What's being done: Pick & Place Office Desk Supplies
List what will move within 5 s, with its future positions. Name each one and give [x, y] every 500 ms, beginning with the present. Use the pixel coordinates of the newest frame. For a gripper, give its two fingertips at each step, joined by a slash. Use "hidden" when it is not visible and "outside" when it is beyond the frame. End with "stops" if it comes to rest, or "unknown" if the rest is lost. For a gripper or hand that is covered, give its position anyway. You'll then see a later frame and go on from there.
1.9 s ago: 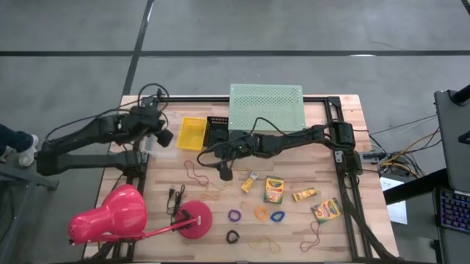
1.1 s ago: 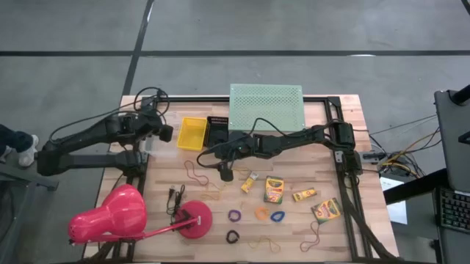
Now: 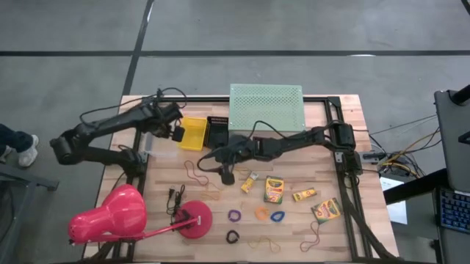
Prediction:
robot's left gripper: [165, 132]/[165, 132] [162, 138]/[163, 138] [163, 136]/[165, 137] [163, 136]/[166, 137] [164, 135]/[168, 136] [167, 130]/[171, 132] [186, 126]/[189, 127] [194, 140]/[196, 142] [199, 153]/[201, 156] [202, 163]/[202, 171] [202, 171]/[202, 182]
robot's right gripper: [205, 171]/[204, 159] [210, 172]/[208, 160] [238, 159]/[236, 146] [276, 150]/[275, 136] stops

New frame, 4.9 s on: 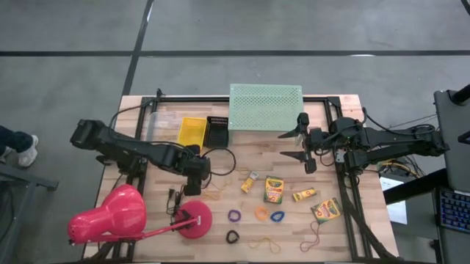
red rubber band: [195, 173] [195, 173] [195, 173] [195, 173] [195, 173] [194, 170] hidden hidden [162, 140] stops
robot's left gripper: [202, 168]/[202, 179] [200, 173]/[199, 182] [198, 174]/[196, 182] [197, 174]/[196, 181] [197, 177]/[197, 179] [198, 174]/[197, 174] [200, 158]/[200, 159] [175, 137]/[175, 137] [163, 131]/[163, 131] [163, 138]/[163, 138] [163, 141]/[166, 141]

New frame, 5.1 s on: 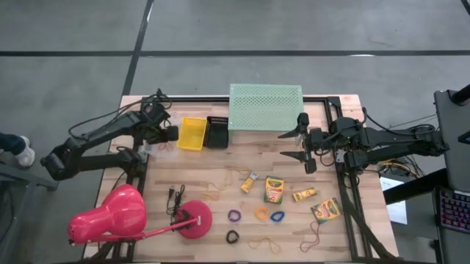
robot's left gripper: [163, 141]/[167, 140] [166, 133]/[172, 133] [165, 141]/[170, 140] [164, 140]/[169, 140] [196, 139]/[199, 143] [211, 172]/[214, 177] [219, 183]/[222, 189] [220, 184]/[223, 189] [219, 185]/[222, 191] [221, 188]/[221, 189] [216, 183]/[216, 183]

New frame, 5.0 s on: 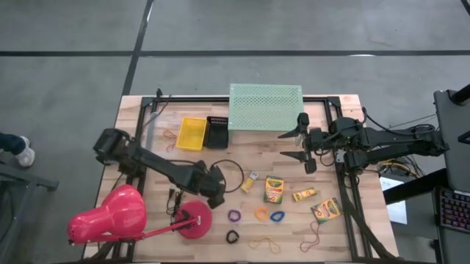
robot's left gripper: [216, 183]/[216, 183] [210, 162]/[210, 162] [183, 142]/[183, 142] [168, 124]/[168, 124] [162, 124]/[162, 124] [164, 138]/[164, 138] [164, 142]/[167, 142] [164, 139]/[173, 140] [164, 137]/[173, 138] [186, 130]/[193, 134] [208, 145]/[213, 151]

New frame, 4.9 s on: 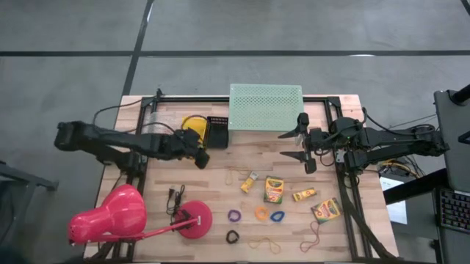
robot's left gripper: [202, 143]/[208, 149] [226, 158]/[230, 166] [232, 161]/[235, 169] [232, 162]/[235, 169] [231, 164]/[234, 171] [232, 165]/[234, 171] [232, 167]/[233, 167] [226, 162]/[226, 162] [206, 149]/[206, 150] [174, 133]/[174, 133] [158, 126]/[159, 126]

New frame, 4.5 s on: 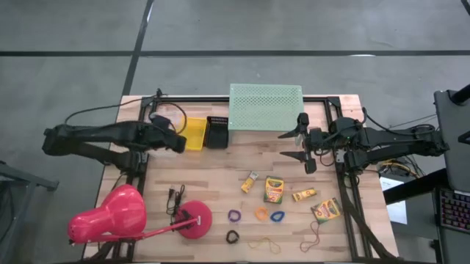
robot's left gripper: [174, 133]/[174, 133] [158, 126]/[159, 126] [163, 131]/[163, 131] [161, 133]/[167, 133] [163, 131]/[169, 132] [179, 123]/[184, 126] [197, 128]/[201, 134] [194, 137]/[196, 145] [178, 153]/[177, 162] [181, 156]/[181, 164] [185, 160]/[184, 168]

